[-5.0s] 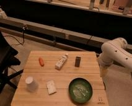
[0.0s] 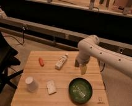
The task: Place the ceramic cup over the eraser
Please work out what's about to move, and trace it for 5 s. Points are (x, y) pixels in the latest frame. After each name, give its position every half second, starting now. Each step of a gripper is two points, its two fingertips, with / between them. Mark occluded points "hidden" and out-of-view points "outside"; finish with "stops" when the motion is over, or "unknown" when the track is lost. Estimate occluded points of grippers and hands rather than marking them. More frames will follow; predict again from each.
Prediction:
robot's right gripper: (82, 74)/(77, 60) (79, 73)/(74, 60) (76, 73)/(70, 60) (71, 73)/(65, 60) (67, 72)/(61, 60) (65, 72)/(58, 60) (60, 71)/(54, 59) (56, 71)/(50, 59) (53, 71)/(46, 59) (50, 71)/(43, 59) (48, 72)/(41, 60)

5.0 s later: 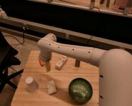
robot's right gripper: (48, 72)/(41, 60) (46, 72)/(38, 61) (44, 73)/(36, 62) (43, 74)/(35, 63) (42, 75)/(34, 64) (42, 76)/(33, 65) (41, 77)/(33, 65) (41, 77)/(32, 66) (41, 78)/(32, 67) (40, 79)/(31, 68) (40, 79)/(31, 68)

